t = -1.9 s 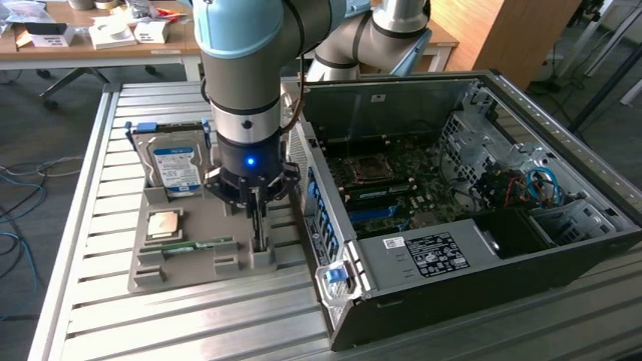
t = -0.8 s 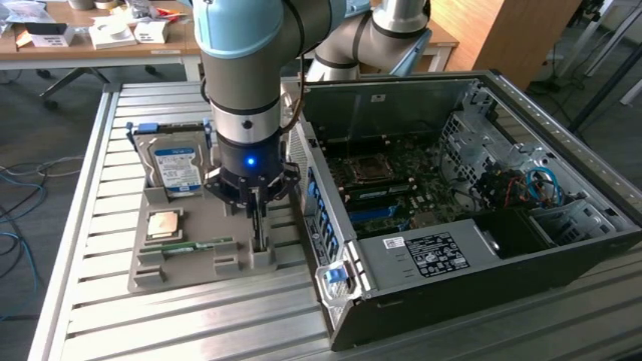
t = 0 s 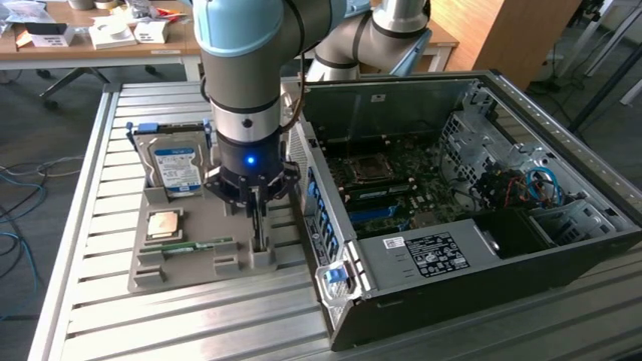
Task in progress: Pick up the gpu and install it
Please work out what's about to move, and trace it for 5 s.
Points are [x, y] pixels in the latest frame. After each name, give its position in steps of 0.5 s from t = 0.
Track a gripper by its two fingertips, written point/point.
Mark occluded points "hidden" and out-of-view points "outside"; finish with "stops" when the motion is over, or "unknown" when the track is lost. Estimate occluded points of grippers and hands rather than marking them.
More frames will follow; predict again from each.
graphics card: [257, 213] [256, 209] [256, 205] [256, 202] [255, 197] [255, 190] [255, 180] [254, 167] [253, 157] [253, 148] [253, 139]
gripper: [263, 213]/[252, 214] [263, 210]/[252, 211] [262, 206]/[251, 207] [262, 202]/[251, 203] [262, 196]/[251, 198] [262, 191]/[250, 192] [261, 177]/[249, 178] [261, 168]/[248, 169] [260, 158]/[247, 159] [260, 149]/[246, 150] [260, 140]/[246, 141]

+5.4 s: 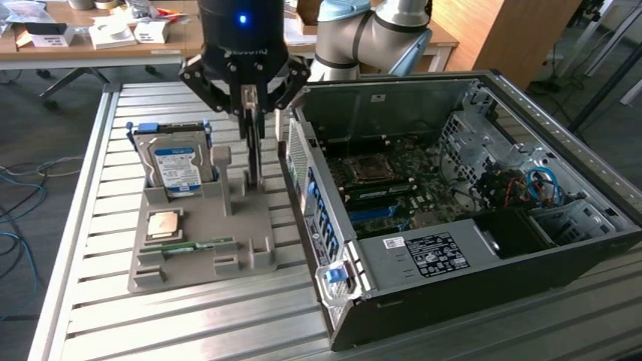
graphics card: [253, 132] [252, 124] [252, 117] [251, 113] [251, 111] [252, 111] [254, 110] [262, 109] [271, 108] [282, 107] [295, 105]
gripper: [259, 133]/[245, 134] [259, 125]/[244, 126] [259, 119]/[244, 120] [258, 114]/[243, 115] [258, 114]/[243, 115] [258, 114]/[244, 115] [262, 114]/[248, 115] [270, 113]/[256, 114] [279, 112]/[265, 112] [290, 110]/[276, 110] [304, 108]/[290, 108]

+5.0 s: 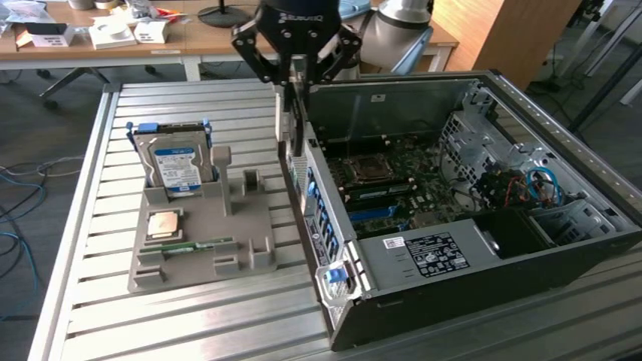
graphics card: [295, 105] [311, 104] [326, 102] [342, 101] [360, 100] [375, 98] [390, 97] [402, 96] [414, 94] [426, 93] [434, 92]
gripper: [304, 108]/[290, 108] [318, 105]/[305, 106] [336, 103]/[322, 104] [352, 101]/[339, 102] [368, 99]/[355, 100] [383, 98]/[371, 98] [399, 97]/[387, 97] [413, 95]/[401, 96] [425, 95]/[414, 95] [437, 94]/[426, 94] [447, 93]/[436, 94]

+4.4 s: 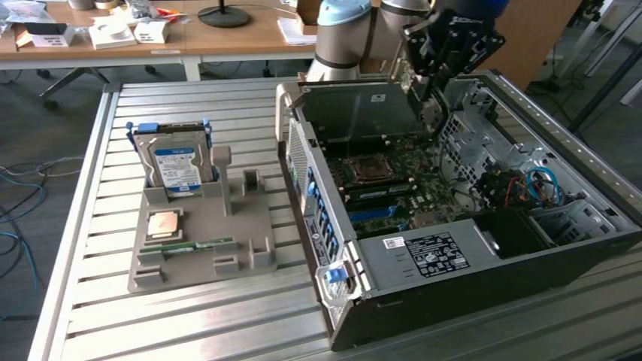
graphics card: [424, 93] [433, 93] [441, 92] [448, 91] stops
gripper: [435, 94]/[424, 94] [445, 93]/[434, 94] [453, 93]/[443, 93] [457, 92]/[447, 93] [458, 92]/[447, 93] [463, 92]/[453, 92] stops

